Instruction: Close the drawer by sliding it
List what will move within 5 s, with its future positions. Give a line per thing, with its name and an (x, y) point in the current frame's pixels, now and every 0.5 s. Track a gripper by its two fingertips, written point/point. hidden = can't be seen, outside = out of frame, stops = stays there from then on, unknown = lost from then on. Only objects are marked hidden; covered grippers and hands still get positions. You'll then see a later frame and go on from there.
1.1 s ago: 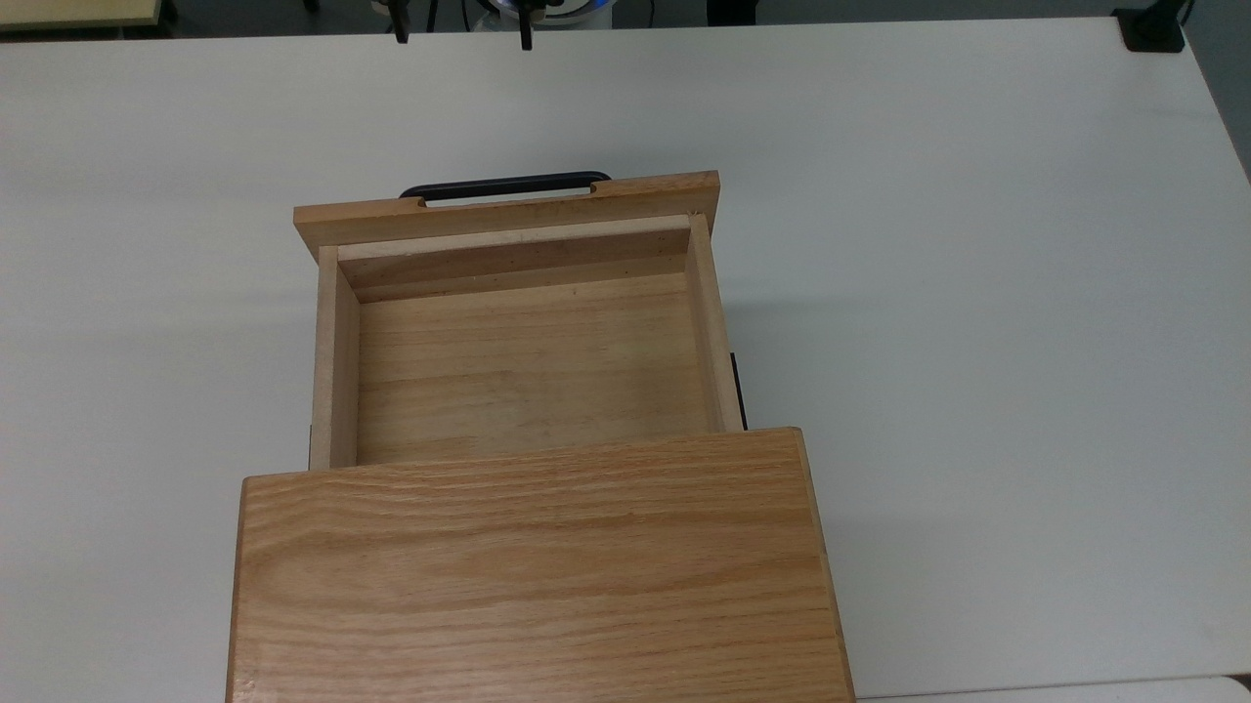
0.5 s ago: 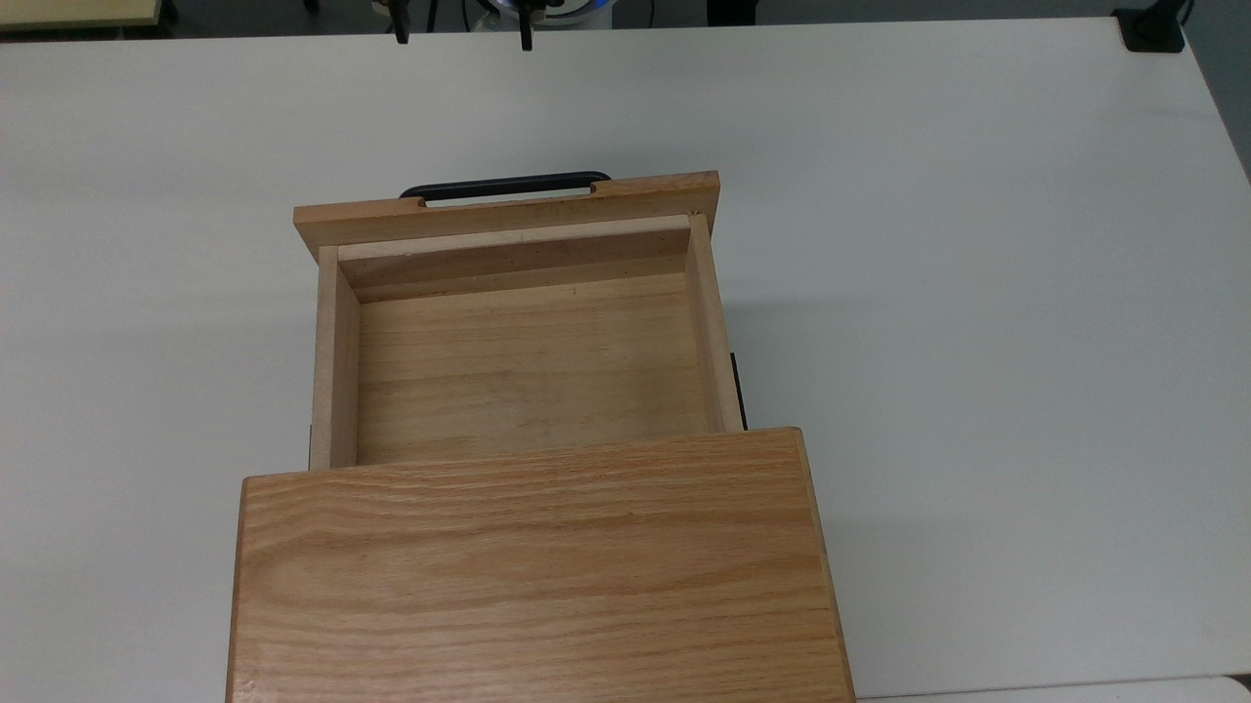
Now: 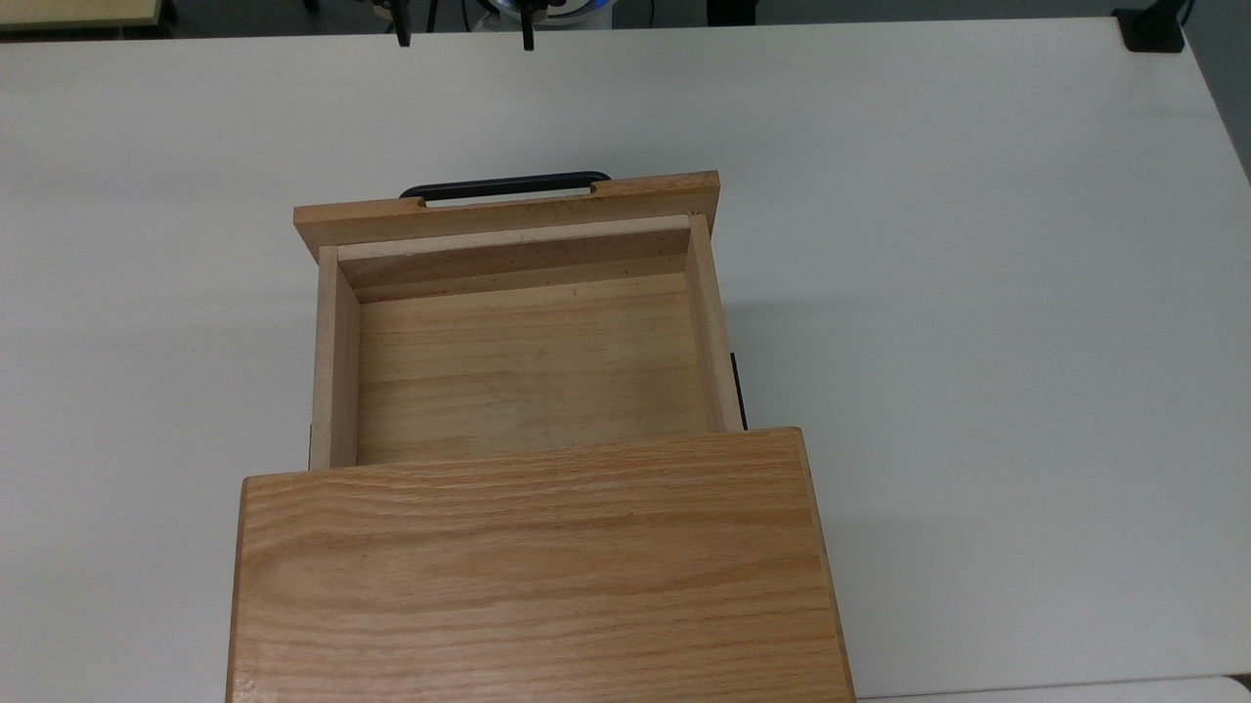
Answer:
wooden drawer with black handle: (520, 348) (520, 348) (521, 354) (524, 398) (530, 498) (535, 579) (537, 628) (530, 639) stops
gripper: (414, 39)/(527, 42) (439, 64)/(528, 62) (528, 169)/(535, 170) (542, 223)/(544, 223) (512, 306)/(515, 307) (505, 386)/(507, 387) (507, 427)/(508, 427) (497, 436)/(498, 436) (503, 312)/(504, 312) (526, 69)/(536, 71) (488, 15)/(568, 36)

